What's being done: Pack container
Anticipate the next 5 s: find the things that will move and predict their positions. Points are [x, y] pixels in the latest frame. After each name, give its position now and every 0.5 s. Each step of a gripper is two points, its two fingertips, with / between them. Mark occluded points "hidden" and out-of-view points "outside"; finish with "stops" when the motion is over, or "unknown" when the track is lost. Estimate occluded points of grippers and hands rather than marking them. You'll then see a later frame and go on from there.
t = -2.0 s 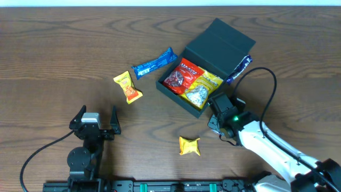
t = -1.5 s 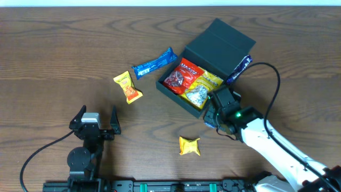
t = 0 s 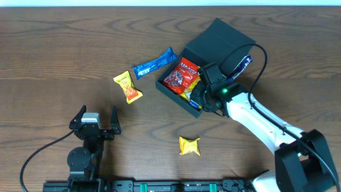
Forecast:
robot's right gripper: [194, 94]/[201, 99] [192, 92]/[201, 99] [192, 91]/[201, 98] [199, 97]/[199, 97] [203, 94]/[203, 94] [200, 93]/[200, 93] [207, 84]/[207, 84] [246, 71]/[269, 85] [237, 62]/[256, 76] [241, 66]/[257, 78] [241, 67]/[254, 77]

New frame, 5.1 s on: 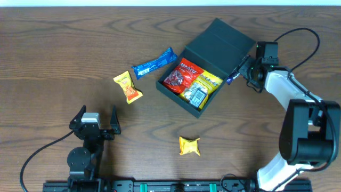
dark blue chocolate bar: [239, 69] [239, 69] [238, 69] [238, 69] [238, 70] [238, 71] [242, 73] [226, 71] [207, 65] [203, 76] [196, 77]
robot's right gripper: [241, 67]/[252, 77] [239, 71]/[247, 77] [238, 68]/[245, 74] [236, 70]/[239, 72] [237, 71]/[238, 71] [238, 74]/[238, 74] [246, 74]/[246, 75] [223, 73]/[224, 73] [207, 66]/[207, 66] [203, 78]/[203, 77] [196, 75]/[196, 74]

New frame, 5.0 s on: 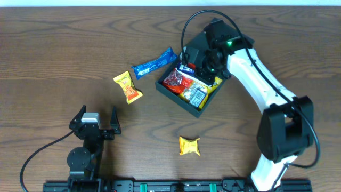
dark blue chocolate bar: [196, 77] [197, 76] [197, 77] [198, 77] [199, 76] hidden [203, 72] stops
robot's right gripper: [196, 74]/[196, 74] [197, 75]/[198, 75] [197, 76]/[197, 76] [195, 83]/[199, 75] [195, 76]/[198, 72] [193, 79]/[193, 79] [182, 124]/[199, 106] [178, 151]/[195, 129] [189, 150]/[192, 127] [191, 162]/[191, 144] [188, 159]/[190, 144]

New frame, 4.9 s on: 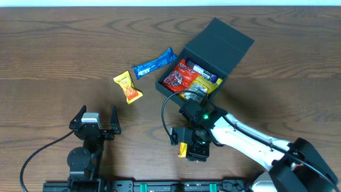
small yellow snack packet: [189, 149] [189, 149] [188, 148] [184, 142] [170, 125] [157, 103] [168, 83] hidden hidden hidden hidden
robot's right gripper: [189, 160]/[191, 144] [188, 156]/[190, 145] [188, 153]/[189, 146] [185, 148]/[186, 141] [168, 129]/[171, 122] [153, 105]/[157, 98] [166, 80]/[172, 77] [185, 83]/[192, 86] [185, 84]/[190, 88] [183, 87]/[192, 93] [186, 86]/[196, 92]

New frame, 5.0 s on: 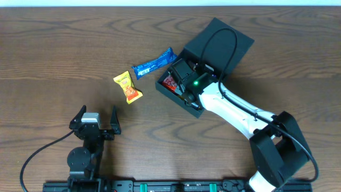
small blue carton with barcode: [198, 98] [198, 98] hidden hidden hidden hidden hidden hidden [210, 108] [208, 106] [206, 103]
dark blue chocolate bar: hidden hidden hidden [203, 72] hidden [204, 72] [204, 76] [204, 79] [204, 79] [202, 77] [199, 76]
small yellow snack packet: hidden [187, 92] hidden hidden hidden hidden hidden hidden [198, 101] [197, 99] [194, 97]
dark box with hinged lid: [205, 68] [205, 68] [205, 68] [205, 68] [205, 68] [205, 68] [206, 72] [207, 74] [207, 75] [205, 73] [202, 71]
robot's right gripper: [186, 86]/[196, 92] [190, 85]/[196, 88] [193, 88]/[193, 88] [188, 90]/[188, 90] [188, 88]/[188, 88] [194, 102]/[194, 102] [205, 114]/[205, 114] [220, 116]/[220, 116] [201, 79]/[201, 79] [189, 70]/[189, 70] [183, 60]/[183, 60]

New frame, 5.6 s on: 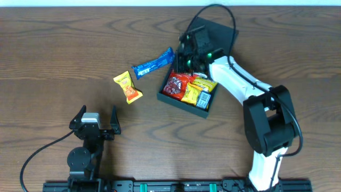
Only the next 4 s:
small blue carton with barcode: [204, 100] [204, 101] [204, 103] [205, 105] stops
dark blue chocolate bar: [196, 74] hidden hidden hidden hidden [186, 82] stops
small yellow snack packet: [192, 94] [192, 97] [191, 100] [191, 103] [193, 104] stops
dark box with hinged lid: [198, 68] [195, 69] [192, 70] [190, 72] [188, 74] stops
robot's right gripper: [175, 65]/[175, 65] [162, 93]/[162, 93] [163, 89]/[163, 89] [170, 116]/[170, 116] [177, 88]/[177, 88] [211, 101]/[212, 101] [231, 118]/[258, 112] [233, 127]/[260, 123] [233, 129]/[260, 125]

